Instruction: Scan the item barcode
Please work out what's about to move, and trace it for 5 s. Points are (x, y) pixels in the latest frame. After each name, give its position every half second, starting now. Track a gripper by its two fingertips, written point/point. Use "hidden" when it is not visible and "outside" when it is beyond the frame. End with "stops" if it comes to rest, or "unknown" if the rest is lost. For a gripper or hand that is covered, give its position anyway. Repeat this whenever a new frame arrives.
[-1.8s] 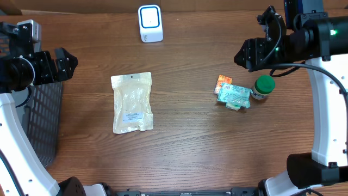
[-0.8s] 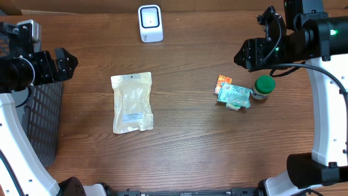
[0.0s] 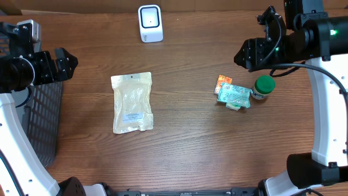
beige and brown snack pouch: (132, 102) (132, 102) (132, 102) (132, 102) (132, 102) (132, 102) (132, 102) (132, 102) (132, 102) (141, 101) (189, 99)
robot's left gripper: (45, 66)/(77, 60) (45, 66)/(77, 60) (45, 66)/(77, 60) (45, 66)/(77, 60) (45, 66)/(77, 60) (45, 66)/(77, 60) (45, 65)/(76, 60) (47, 55)/(75, 52) (49, 58)/(74, 53) stops
robot's right gripper: (237, 61)/(256, 61) (237, 61)/(256, 61) (234, 58)/(257, 58) (226, 54)/(252, 54) (226, 54)/(252, 55) (226, 56)/(252, 57) (207, 57)/(231, 55) (163, 82)/(180, 81) (139, 100)/(153, 100) (143, 105)/(143, 105) (189, 85)/(189, 85)

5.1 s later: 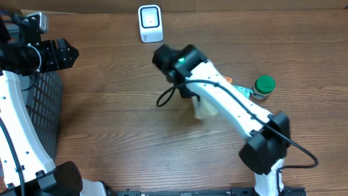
beige and brown snack pouch: (201, 98) (188, 103) (183, 105) (183, 105) (183, 105) (183, 105) (183, 105) (183, 105) (182, 107) (168, 133) (168, 133)
robot's left gripper: (55, 57)/(78, 53) (69, 55)/(90, 52) (70, 55)/(91, 52) (123, 54)/(139, 59) (185, 73)/(195, 83) (176, 78)/(187, 89) (148, 82)/(161, 89) (125, 80)/(139, 83) (99, 50)/(125, 51) (81, 55)/(108, 53) (85, 59)/(111, 58)
robot's right gripper: (202, 86)/(202, 86) (190, 99)/(192, 98) (155, 119)/(175, 106) (199, 79)/(215, 79) (223, 69)/(242, 74) (226, 68)/(246, 74) (218, 69)/(238, 75) (197, 80)/(209, 81) (192, 89)/(202, 87) (151, 120)/(162, 110) (185, 98)/(203, 97)

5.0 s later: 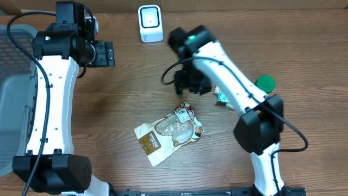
beige and brown snack pouch: (168, 133) (168, 133) (165, 135) (160, 130) (154, 125) (151, 124) (146, 123) (146, 120) (152, 114) stops
robot's left gripper: (84, 59)/(111, 57) (85, 60)/(111, 59) (85, 59)/(111, 58) (91, 63)/(116, 61) (119, 86)/(128, 85) (139, 99)/(139, 99) (138, 104)/(138, 104) (138, 105)/(138, 105) (143, 110)/(143, 110) (143, 109)/(143, 109) (138, 98)/(138, 98)
robot's right gripper: (182, 98)/(200, 96) (198, 126)/(217, 124) (190, 136)/(207, 134) (167, 106)/(183, 104) (176, 105)/(189, 108) (168, 117)/(177, 120) (159, 120)/(162, 121) (155, 108)/(155, 108) (158, 106)/(161, 106) (158, 110)/(159, 110) (158, 108)/(158, 108)

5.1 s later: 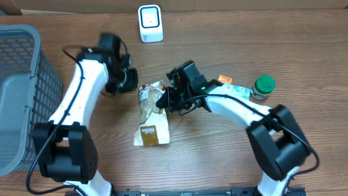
beige and brown snack pouch: (152, 114) (165, 103) (166, 91) (168, 79) (170, 66) (170, 49) (170, 31) (170, 24) stops
robot's left gripper: (133, 88)/(133, 88) (107, 64)/(111, 63) (84, 68)/(110, 63) (66, 71)/(95, 64) stops
robot's right gripper: (158, 105)/(158, 105) (170, 93)/(170, 93) (179, 66)/(179, 66) (180, 51)/(180, 51) (177, 62)/(177, 62) (170, 41)/(170, 41) (167, 11)/(167, 11) (162, 12)/(162, 12) (167, 11)/(167, 11) (166, 11)/(166, 11) (167, 15)/(167, 15)

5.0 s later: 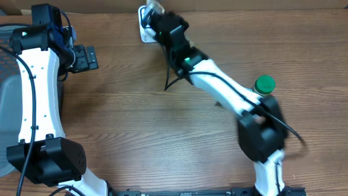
beige and brown snack pouch: (171, 25) (186, 89) stops
robot's right gripper: (167, 15)/(167, 15) (221, 38)/(221, 38) (222, 61)/(238, 64) (218, 68)/(249, 72) (242, 57)/(276, 63) (258, 85)/(289, 86) (248, 105)/(275, 103) (245, 108)/(272, 106) (243, 111)/(269, 109) stops

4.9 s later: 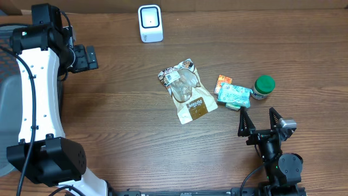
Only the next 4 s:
robot's left gripper: (65, 72)/(95, 65) (65, 72)/(95, 65) (65, 71)/(95, 64) (56, 62)/(94, 58) (63, 94)/(98, 89) (76, 115)/(107, 111) stops

